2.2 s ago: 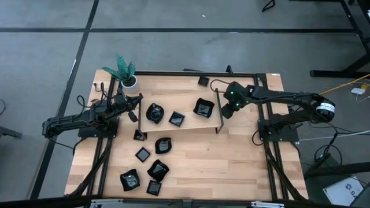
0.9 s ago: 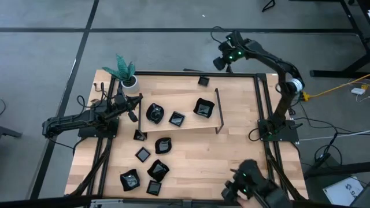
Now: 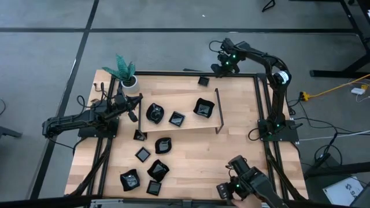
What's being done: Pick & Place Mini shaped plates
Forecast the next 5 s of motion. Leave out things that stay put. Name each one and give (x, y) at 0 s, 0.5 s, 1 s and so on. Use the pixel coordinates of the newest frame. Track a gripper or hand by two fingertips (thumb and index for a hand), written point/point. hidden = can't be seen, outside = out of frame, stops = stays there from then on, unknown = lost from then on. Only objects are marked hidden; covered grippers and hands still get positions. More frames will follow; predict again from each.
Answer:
small square black plate: (203, 81) (203, 81) (203, 81) (203, 81) (204, 82) (205, 83) (208, 77) (214, 59) (216, 50) (203, 64) (190, 80)
operator's hand: (232, 200)/(234, 194) (225, 197)/(228, 191) (219, 198)/(222, 191) (217, 198)/(220, 192) (216, 199)/(219, 193) (219, 199)/(222, 194) (226, 197)/(228, 191) (237, 193)/(239, 188) outside outside outside
robot's right gripper: (216, 77)/(220, 77) (213, 77)/(217, 77) (209, 78)/(212, 78) (206, 80)/(209, 81) (206, 82)/(209, 82) (208, 82)/(208, 82) (212, 76)/(212, 76) (218, 58)/(219, 58) (222, 49)/(222, 49) (209, 56)/(209, 56) (195, 76)/(195, 75)

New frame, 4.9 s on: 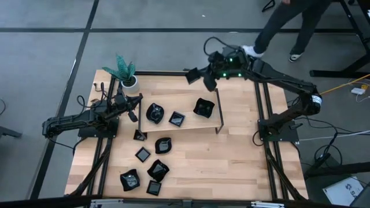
small square black plate: (193, 76) (182, 99) (178, 114) (178, 117) stops
robot's right gripper: (198, 71)/(198, 71) (185, 95)/(185, 95) (180, 111)/(180, 111) (179, 113)/(179, 113) (181, 114)/(181, 114) (181, 115)/(181, 113) (183, 112)/(183, 111) (178, 111)/(178, 105) (183, 133)/(182, 126) (199, 150)/(199, 143) (207, 159)/(208, 153)

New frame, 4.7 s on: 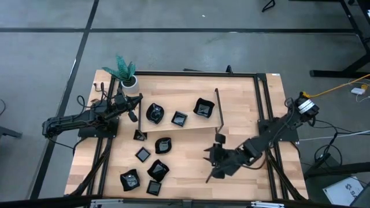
small square black plate: (179, 118) (179, 118) (179, 118) (179, 118) (179, 118) (181, 117) (184, 112) (190, 109) (194, 107) stops
small square black plate: (179, 119) (179, 119) (179, 119) (179, 119) (179, 119) (181, 117) (184, 113) (190, 110) (194, 108) stops
wooden shelf with black legs: (180, 112) (180, 112) (180, 112) (180, 112) (180, 112) (181, 110) (184, 107) (188, 103) (191, 102) stops
leaf-shaped black plate: (155, 113) (155, 113) (155, 113) (155, 113) (155, 113) (156, 113) (159, 111) (166, 111) (170, 110) stops
wavy square black plate: (203, 108) (203, 108) (203, 108) (203, 108) (203, 108) (204, 105) (205, 98) (210, 93) (213, 90) stops
robot's right gripper: (203, 157)/(204, 151) (208, 158)/(209, 152) (211, 153)/(212, 147) (208, 145)/(209, 139) (210, 136)/(213, 130) (212, 130)/(215, 126) (216, 120)/(219, 116) (221, 111)/(225, 107) (224, 110)/(229, 106) (220, 129)/(222, 123) (224, 137)/(223, 131)

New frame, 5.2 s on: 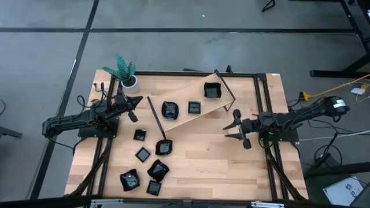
robot's left gripper: (143, 97)/(143, 97) (143, 97)/(143, 97) (143, 97)/(143, 97) (143, 97)/(143, 97) (143, 97)/(143, 97) (143, 97)/(143, 97) (143, 97)/(143, 97) (145, 103)/(145, 104) (152, 117)/(152, 117) (161, 132)/(161, 133) (167, 145)/(167, 145)
robot's right gripper: (225, 136)/(223, 130) (225, 122)/(224, 116) (230, 110)/(231, 104) (235, 100)/(238, 95) (233, 104)/(235, 99) stops

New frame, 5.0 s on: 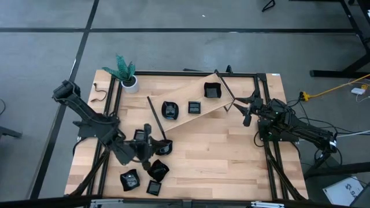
small square black plate: (139, 135) (139, 135) (139, 135) (139, 135) (139, 135) (139, 135) (140, 135) (142, 136) (152, 141) (162, 147) (182, 143)
robot's left gripper: (167, 145)/(167, 145) (153, 146)/(153, 146) (148, 141)/(148, 145) (137, 139)/(137, 143) (139, 139)/(139, 142) (139, 139)/(139, 142) (140, 139)/(140, 140) (140, 139)/(140, 139) (142, 138)/(142, 138) (157, 152)/(157, 153) (177, 145)/(177, 145)

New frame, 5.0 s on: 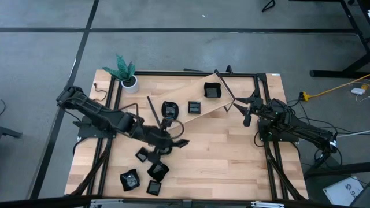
small square black plate: (182, 143) (192, 110) (194, 99) (194, 103) (194, 105) (194, 103) (194, 104) stops
robot's left gripper: (177, 145)/(177, 145) (189, 114)/(189, 114) (191, 105)/(191, 105) (193, 109)/(193, 109) (191, 109)/(191, 109) (192, 107)/(192, 107) (191, 106)/(192, 108) (191, 105)/(193, 109) stops

